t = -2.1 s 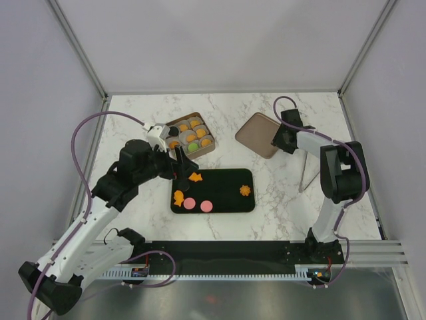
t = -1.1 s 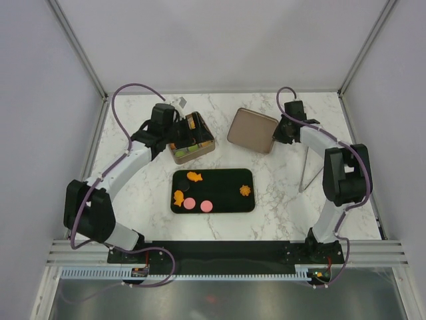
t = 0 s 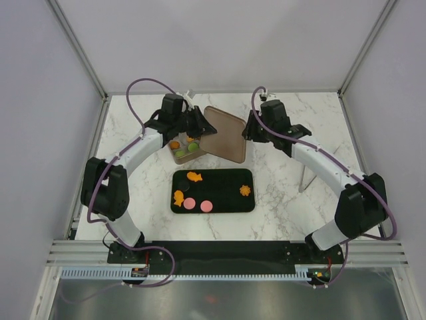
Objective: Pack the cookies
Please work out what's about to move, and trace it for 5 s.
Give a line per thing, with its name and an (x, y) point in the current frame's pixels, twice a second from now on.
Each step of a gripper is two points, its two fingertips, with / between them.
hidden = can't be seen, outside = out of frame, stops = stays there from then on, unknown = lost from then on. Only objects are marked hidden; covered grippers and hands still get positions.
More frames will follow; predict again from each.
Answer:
brown square tin lid: (223, 134) (215, 137) (212, 141) (209, 142) (209, 139) (195, 119) (183, 129) (184, 129) (179, 131) (178, 136) (178, 137)
robot's left gripper: (215, 132)/(216, 132) (206, 137)/(207, 136) (203, 140)/(204, 139) (197, 144)/(203, 139) (172, 126)/(184, 114) (148, 129)/(161, 114) (154, 140)/(168, 125) (151, 143)/(164, 128) (147, 147)/(161, 133) (151, 147)/(164, 132) (153, 148)/(166, 135)
robot's right gripper: (243, 134)/(252, 135) (202, 167)/(218, 152) (206, 164)/(215, 151) (210, 151)/(211, 150) (212, 148)/(212, 147) (202, 102)/(203, 102) (185, 133)/(186, 133) (190, 127)/(190, 128) (181, 131)/(181, 132) (181, 137)/(181, 137) (181, 136)/(181, 138)

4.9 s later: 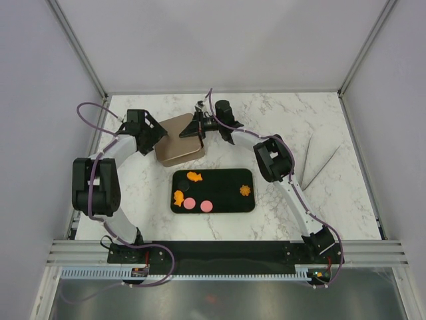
square cookie tin: (180, 142) (185, 141) (194, 138) (197, 138) (199, 138) stops
brown square tin lid: (177, 137) (183, 135) (193, 133) (196, 132) (198, 131) (202, 127) (206, 125) (212, 126) (210, 121) (199, 123) (197, 123)
robot's left gripper: (153, 148)/(166, 134) (154, 147)/(167, 134) (157, 148)/(169, 135) (168, 141)/(180, 128) (175, 141)/(186, 130) (177, 142)/(187, 130) (178, 142)/(187, 131) (178, 143)/(188, 131) (178, 141)/(188, 129) (177, 136)/(186, 126) (179, 124)/(180, 122)
robot's right gripper: (180, 137)/(181, 138) (186, 132)/(187, 136) (197, 128)/(199, 133) (198, 128)/(201, 133) (201, 128)/(204, 133) (204, 128)/(210, 133) (208, 128)/(214, 133) (216, 128)/(220, 131) (214, 122)/(214, 123) (203, 126)/(203, 127) (200, 126)/(201, 127)

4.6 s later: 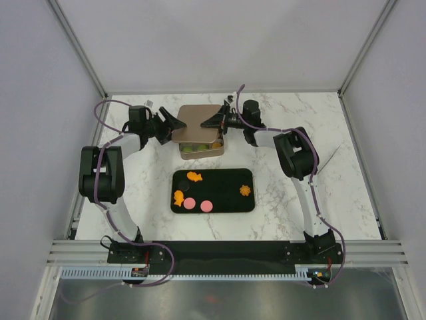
brown square tin lid: (197, 123) (197, 123) (198, 123) (200, 122) (200, 122) (200, 125) (199, 123) (196, 126) (196, 131) (198, 131) (200, 131)
robot's left gripper: (177, 136)/(185, 125) (179, 122)/(180, 121) (183, 122)/(183, 121) (184, 119)/(184, 117) (184, 120)/(184, 119) (183, 137)/(186, 130) (175, 137)/(183, 126) (166, 139)/(176, 127) (168, 141)/(178, 129) (175, 144)/(185, 133) (176, 143)/(186, 133)
robot's right gripper: (201, 126)/(201, 127) (201, 126)/(201, 128) (202, 125)/(205, 132) (209, 126)/(213, 133) (213, 124)/(215, 129) (213, 120)/(213, 121) (213, 117)/(213, 118) (208, 120)/(208, 120) (206, 124)/(206, 125) (209, 125)/(209, 126) (216, 125)/(216, 129)

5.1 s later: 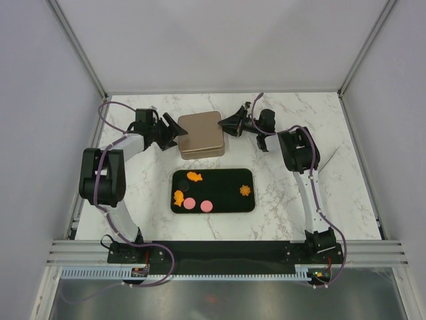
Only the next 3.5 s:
robot's left gripper: (177, 143)/(187, 133) (177, 142)/(187, 133) (178, 143)/(189, 134) (177, 145)/(190, 136) (178, 145)/(190, 136) (172, 133)/(187, 124) (160, 116)/(177, 109) (155, 147)/(172, 144)
robot's right gripper: (218, 125)/(218, 129) (224, 125)/(224, 130) (229, 128)/(232, 133) (217, 134)/(225, 137) (221, 137)/(225, 138) (226, 130)/(235, 132) (245, 114)/(263, 117) (262, 131)/(281, 135)

